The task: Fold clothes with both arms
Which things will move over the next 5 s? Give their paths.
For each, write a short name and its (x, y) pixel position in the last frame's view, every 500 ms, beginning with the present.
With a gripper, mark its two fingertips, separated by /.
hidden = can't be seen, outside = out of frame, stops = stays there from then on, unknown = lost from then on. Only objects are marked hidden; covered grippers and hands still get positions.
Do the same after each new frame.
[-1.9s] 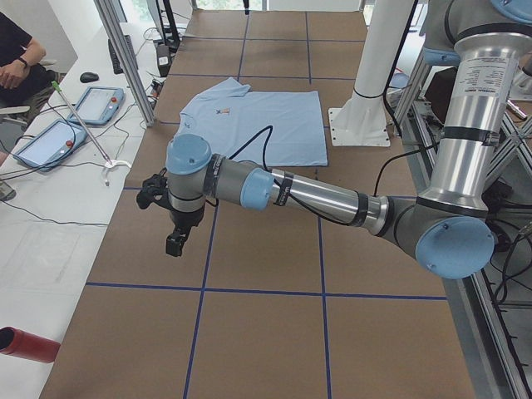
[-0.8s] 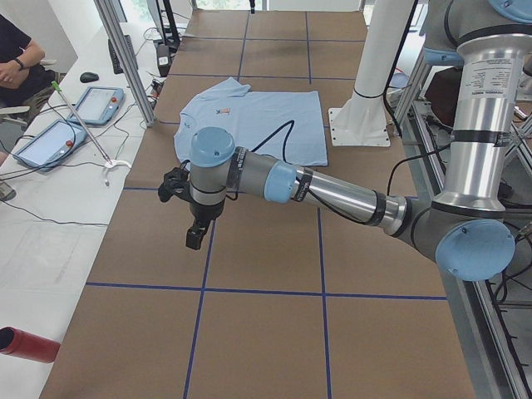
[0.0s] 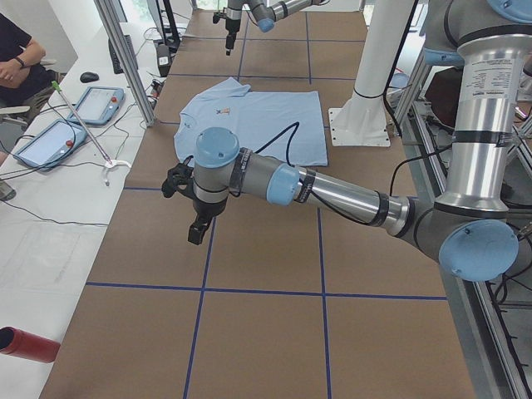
robot's left gripper: (198, 240)/(213, 214) (199, 240)/(214, 214) (199, 239)/(214, 214) (200, 240)/(215, 214) (200, 240)/(215, 214) (200, 240)/(215, 214) (200, 240)/(214, 215) (199, 237)/(214, 212) (208, 203)/(217, 180) (205, 182)/(209, 162) (204, 194)/(204, 176)
robot's right gripper: (227, 63)/(231, 57) (225, 78)/(230, 72) (226, 81)/(231, 75) (228, 83)/(233, 77) (231, 83)/(233, 81) (232, 82)/(233, 82) (224, 96)/(225, 96) (218, 112)/(222, 109) (218, 108)/(227, 103) (233, 92)/(241, 89) (237, 87)/(245, 84)

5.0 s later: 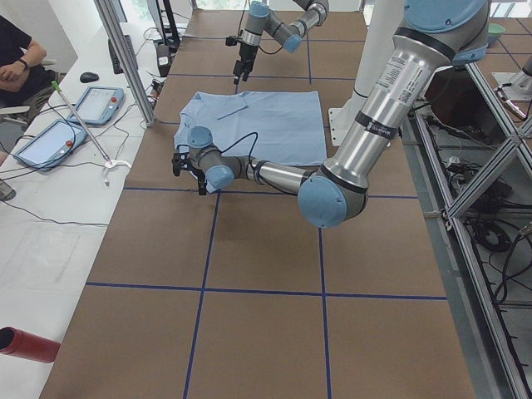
robot's left gripper: (204, 193)/(204, 176) (208, 195)/(209, 180) (211, 192)/(211, 184) (210, 172)/(210, 171) (214, 138)/(214, 137) (219, 129)/(218, 121) (234, 129)/(232, 110) (251, 130)/(249, 110) stops
robot's right gripper: (237, 87)/(245, 84) (237, 87)/(245, 84) (238, 87)/(245, 84) (237, 87)/(245, 84) (237, 87)/(245, 84) (238, 87)/(246, 84) (255, 93)/(264, 88) (293, 92)/(301, 84) (308, 95)/(316, 89) (313, 97)/(320, 92) (315, 97)/(318, 94)

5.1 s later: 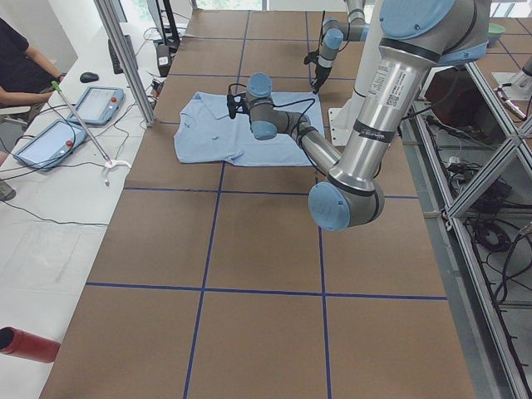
light blue T-shirt: (251, 129) (251, 129) (251, 129) (251, 129) (251, 129) (251, 129) (252, 128) (253, 127) (251, 126) (240, 126) (232, 127)
robot's left gripper: (252, 129)/(250, 109) (268, 129)/(262, 110) (303, 147)/(295, 132) (328, 169)/(318, 156) (331, 170)/(323, 160) (326, 164)/(326, 164) (331, 147)/(331, 147) (337, 139)/(337, 139) (316, 126)/(316, 126) (279, 114)/(279, 114) (251, 132)/(251, 132)
robot's right gripper: (315, 96)/(317, 94) (317, 93)/(317, 93) (319, 94)/(319, 93) (320, 94)/(320, 94) (319, 94)/(320, 93) (319, 94)/(319, 93) (318, 92)/(319, 92) (319, 91)/(319, 91) (306, 81)/(307, 81) (275, 70)/(275, 70) (246, 70)/(246, 70)

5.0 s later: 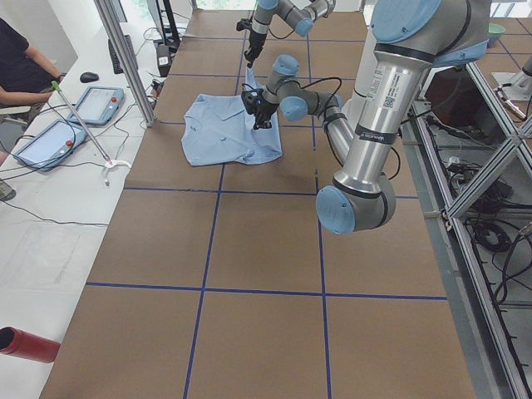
robot's left gripper: (252, 131)/(252, 131) (225, 140)/(225, 140) (205, 152)/(205, 152) (198, 154)/(198, 154) (193, 158)/(193, 155) (194, 164)/(193, 158) (194, 164)/(193, 157) stops
robot's right gripper: (247, 70)/(248, 70) (222, 80)/(222, 80) (209, 84)/(210, 84) (208, 89)/(208, 88) (207, 89)/(207, 89) (208, 88)/(211, 85) (240, 92)/(247, 89) (254, 93)/(261, 89) (257, 96)/(263, 92) (260, 94)/(260, 93) (264, 86)/(265, 86)

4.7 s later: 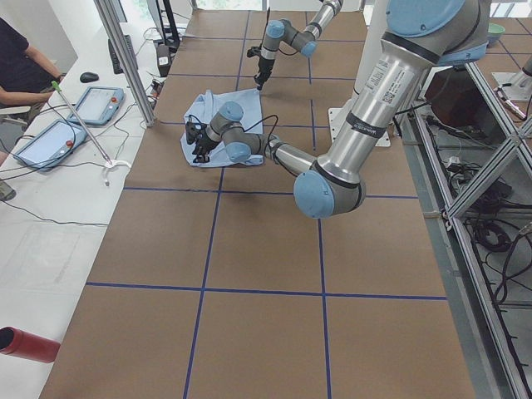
light blue T-shirt: (224, 128) (249, 120) (274, 112) (293, 107) (293, 107) (293, 107) (293, 107) (293, 107) (292, 108) (290, 109) (280, 113)
robot's left gripper: (195, 162)/(194, 155) (196, 159)/(195, 152) (213, 151)/(212, 142) (244, 130)/(241, 116) (273, 136)/(269, 124) (280, 142)/(277, 134) (281, 144)/(278, 136) (283, 145)/(280, 137) (282, 144)/(281, 139) (273, 144)/(273, 144) (251, 141)/(251, 141)
robot's right gripper: (260, 92)/(260, 92) (272, 82)/(272, 82) (315, 77)/(315, 77) (343, 76)/(344, 74) (303, 71)/(311, 67) (280, 69)/(291, 65) (279, 68)/(290, 65) stops

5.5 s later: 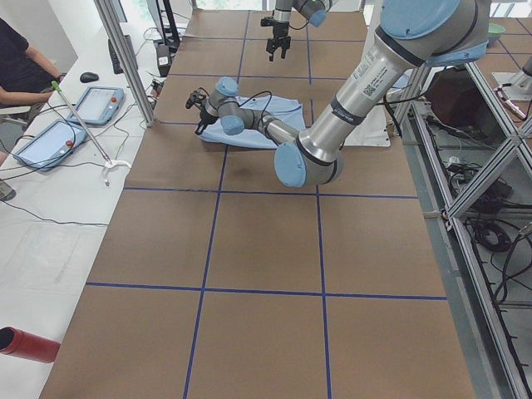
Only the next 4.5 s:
light blue T-shirt: (254, 123) (249, 125) (243, 127) (241, 128) (241, 128) (241, 128) (243, 127) stops
robot's left gripper: (199, 134)/(199, 134) (188, 129)/(189, 127) (208, 125)/(213, 116) (213, 124)/(216, 115) (214, 125)/(217, 115) (214, 125)/(217, 115) (214, 125)/(217, 115) (214, 124)/(217, 114) (214, 123)/(217, 114) (218, 128)/(220, 118)
robot's right gripper: (273, 64)/(284, 61) (268, 67)/(278, 65) (269, 87)/(279, 84) (279, 105)/(288, 99) (285, 109)/(292, 103) (291, 108)/(291, 108) (292, 104)/(292, 104) (296, 102)/(297, 101) (295, 105)/(299, 102) (292, 109)/(292, 106)

